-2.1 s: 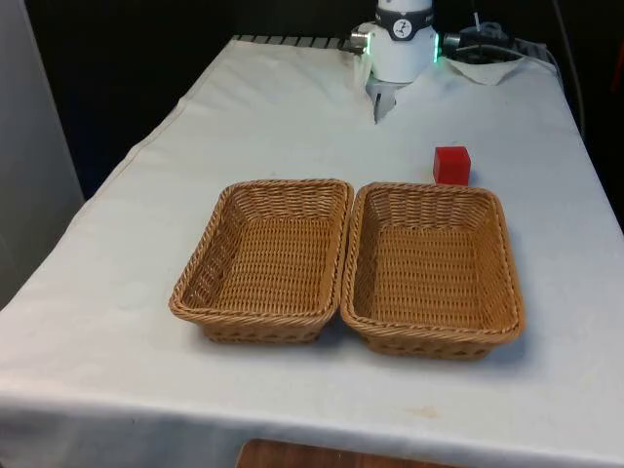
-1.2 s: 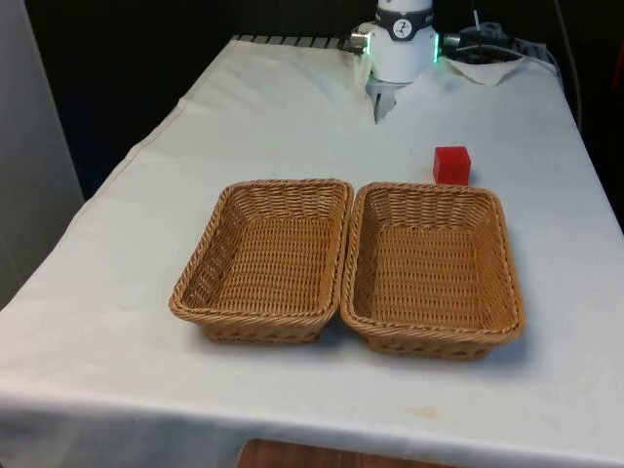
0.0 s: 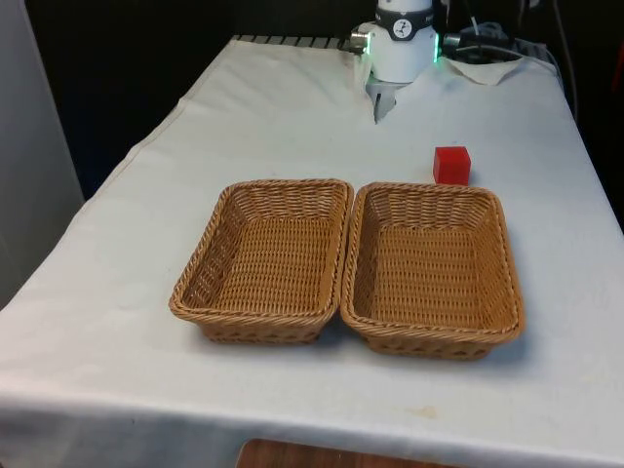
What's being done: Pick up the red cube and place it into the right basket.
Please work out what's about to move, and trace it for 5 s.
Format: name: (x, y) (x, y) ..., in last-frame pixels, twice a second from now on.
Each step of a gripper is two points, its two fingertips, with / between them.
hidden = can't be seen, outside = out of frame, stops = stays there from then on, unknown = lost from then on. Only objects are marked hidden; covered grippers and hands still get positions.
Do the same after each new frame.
red cube: (451, 167) (451, 167) (451, 167) (451, 167) (451, 167) (451, 167) (451, 167) (449, 167) (450, 164) (452, 131) (448, 103)
black two-finger gripper: (447, 27)/(519, 25) (439, 55)/(507, 53) (432, 83)/(496, 81) (422, 107)/(485, 105) (429, 127)/(490, 126) (424, 147)/(484, 148) (419, 167)/(478, 169) (429, 180)/(467, 182) (431, 177)/(467, 179) (433, 146)/(470, 147) (429, 119)/(467, 119)

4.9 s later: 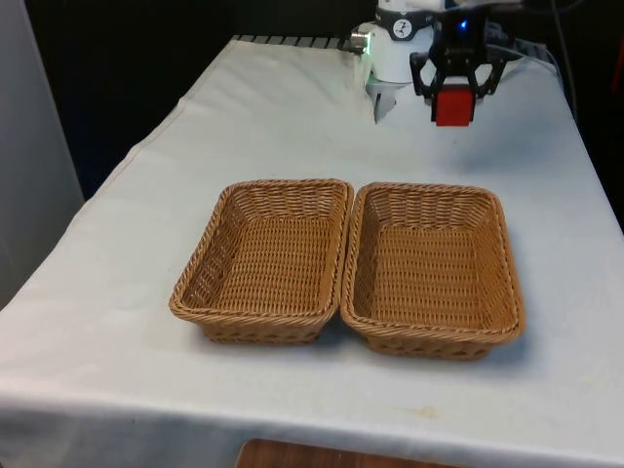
red cube: (453, 105) (428, 96) (403, 87) (377, 84) (351, 107) (324, 132) (294, 167) (271, 199) (263, 222) (263, 239) (264, 253)
black two-finger gripper: (434, 121)/(472, 121) (408, 112)/(447, 113) (382, 103)/(422, 104) (355, 101)/(398, 102) (329, 123)/(372, 126) (301, 148)/(345, 152) (272, 183)/(317, 188) (248, 214)/(293, 221) (237, 235)/(287, 242) (234, 247)/(294, 254) (230, 249)/(300, 257)

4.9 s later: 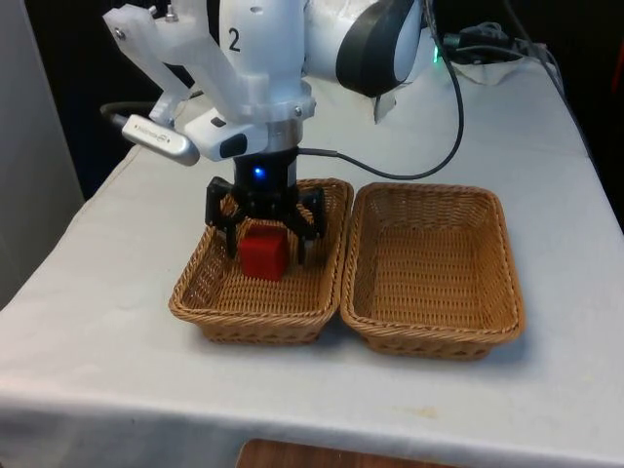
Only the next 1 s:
black two-finger gripper: (231, 256)/(300, 264) (228, 221)/(299, 229) (231, 180)/(305, 185)

